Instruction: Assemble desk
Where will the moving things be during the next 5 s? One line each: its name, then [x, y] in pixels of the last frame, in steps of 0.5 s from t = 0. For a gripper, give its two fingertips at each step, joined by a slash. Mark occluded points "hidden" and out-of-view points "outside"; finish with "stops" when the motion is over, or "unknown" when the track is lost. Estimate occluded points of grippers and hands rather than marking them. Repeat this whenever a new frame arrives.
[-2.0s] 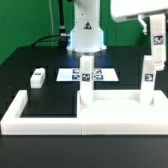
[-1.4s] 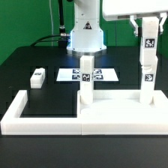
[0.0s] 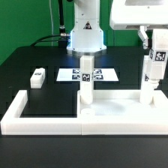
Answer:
white desk leg: [158, 58] [159, 64] [160, 70] [161, 76] [163, 80] [164, 84] [162, 85] [163, 86] [164, 86] [163, 88] [162, 90]
gripper: [152, 47]/[165, 47] [153, 51]/[166, 51] [153, 58]/[166, 58] [155, 65]/outside [158, 72]/outside [160, 73]/outside [157, 74]/outside [159, 75]/outside [159, 75]/outside [159, 75]/outside [151, 75]/outside

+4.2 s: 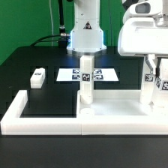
white desk leg: [164, 86] [163, 88] [161, 90] stops
gripper: [159, 75]/outside [154, 75]/outside [151, 75]/outside [151, 75]/outside [151, 75]/outside [151, 75]/outside [151, 75]/outside [144, 65]/outside [146, 67]/outside [154, 71]/outside [160, 72]/outside

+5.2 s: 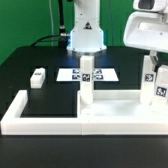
white desk leg: [162, 91] [161, 91] [160, 91] [160, 91] [160, 91] [160, 91] [160, 91] [158, 92] [157, 92] [160, 92] [160, 92]
gripper: [160, 72]/outside [159, 72]/[166, 76] [158, 71]/[166, 78] [156, 72]/outside [147, 74]/outside [151, 78]/outside [154, 78]/outside [154, 78]/[166, 80] [155, 77]/[161, 81] [159, 77]/[165, 84] [153, 76]/outside

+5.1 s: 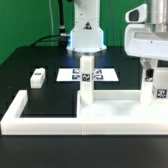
gripper: [153, 76]/outside [152, 77]/outside [157, 78]/outside [157, 77]/[166, 81] [162, 77]/[163, 81] [163, 77]/[163, 81] [159, 76]/outside [153, 78]/outside [152, 78]/outside [158, 80]/outside [155, 80]/[162, 83]

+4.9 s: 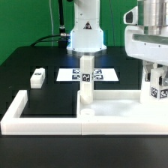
white desk leg: [160, 92] [160, 92] [161, 92] [161, 92] [161, 92] [160, 91] [157, 91] [154, 91] [153, 90] stops
white desk top: [121, 108] [121, 108] [121, 108] [121, 108] [121, 108] [121, 107] [119, 106] [117, 105] stops
white desk leg: [87, 80] [87, 80] [87, 80] [87, 80] [87, 80] [87, 78] [86, 78] [85, 77] stops
white desk leg: [149, 80] [149, 80] [149, 80] [149, 80] [149, 80] [148, 79] [147, 79] [145, 78] stops
gripper: [154, 80]/[162, 83] [158, 79]/[161, 83] [154, 78]/outside [149, 79]/outside [151, 80]/outside [154, 81]/outside [144, 80]/[158, 83] [136, 74]/[159, 78] [109, 49]/[139, 50] [109, 49]/[139, 50] [62, 40]/[91, 38]

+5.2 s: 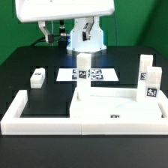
gripper: [53, 42]/[81, 40] [46, 52]/[75, 50] [27, 64]/[54, 62] [23, 71]/[49, 69] [29, 70]/[54, 68] [24, 74]/[47, 72] [23, 75]/[45, 74] [26, 80]/[46, 80] [27, 79]/[46, 79] [32, 79]/[41, 79] [32, 79]/[41, 79]

